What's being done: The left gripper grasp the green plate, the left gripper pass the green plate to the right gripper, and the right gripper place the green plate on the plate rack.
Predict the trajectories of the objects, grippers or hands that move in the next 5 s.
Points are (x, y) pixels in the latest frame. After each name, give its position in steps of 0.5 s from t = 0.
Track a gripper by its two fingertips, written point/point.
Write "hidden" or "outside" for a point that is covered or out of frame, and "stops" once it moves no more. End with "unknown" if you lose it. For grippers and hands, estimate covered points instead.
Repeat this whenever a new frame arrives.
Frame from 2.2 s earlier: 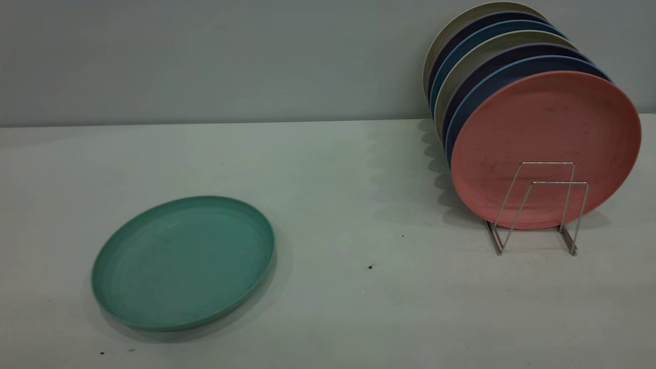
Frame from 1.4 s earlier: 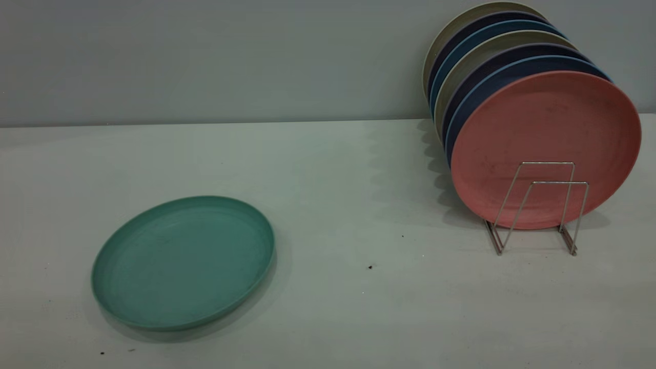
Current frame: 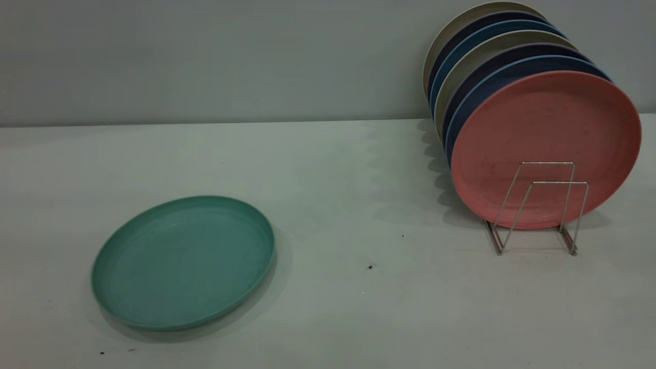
green plate: (183, 263) (183, 263) (183, 263) (183, 263) (191, 263) (200, 250) (211, 227) (247, 192) (279, 166) (283, 163) (331, 117)
robot's left gripper: outside outside outside/(49, 208) (69, 267)/(113, 259) (106, 281)/(139, 272) (127, 278)/(129, 277) (135, 206)/(136, 206) (172, 178)/(172, 178) (205, 166)/(206, 166) (198, 166)/(215, 156) (162, 119)/(188, 107)
robot's right gripper: outside (633, 40)/outside (381, 172)/(418, 170) (359, 172)/(395, 174) (368, 165)/(405, 171) (409, 156)/(441, 170) (353, 140)/(379, 160) (340, 151)/(364, 169) (336, 146)/(353, 160) (348, 157)/(353, 161) (393, 107)/(397, 109)

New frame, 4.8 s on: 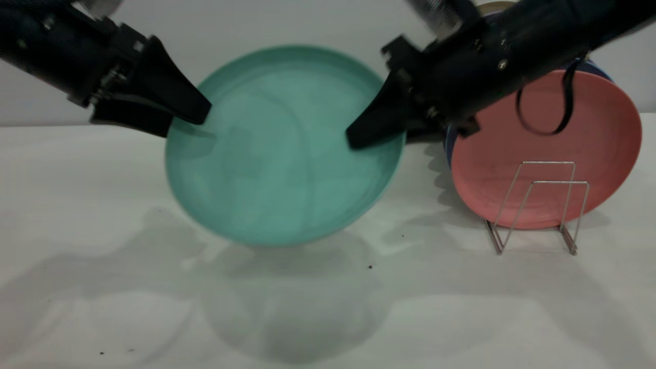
green plate: (285, 146) (402, 77) (548, 55) (563, 82) (557, 108) (554, 132) (556, 149) (557, 166) stops
robot's left gripper: (179, 130)/(207, 115) (146, 98)/(169, 88) (145, 99)/(169, 89) (145, 99)/(169, 89) (145, 99)/(169, 90) (145, 99)/(169, 90) (109, 38)/(136, 23) outside outside outside outside
robot's right gripper: (354, 141)/(359, 144) (460, 33)/(462, 29) outside (604, 32)/(604, 25) (599, 46)/(600, 40) (595, 65)/(597, 40) outside outside outside outside outside

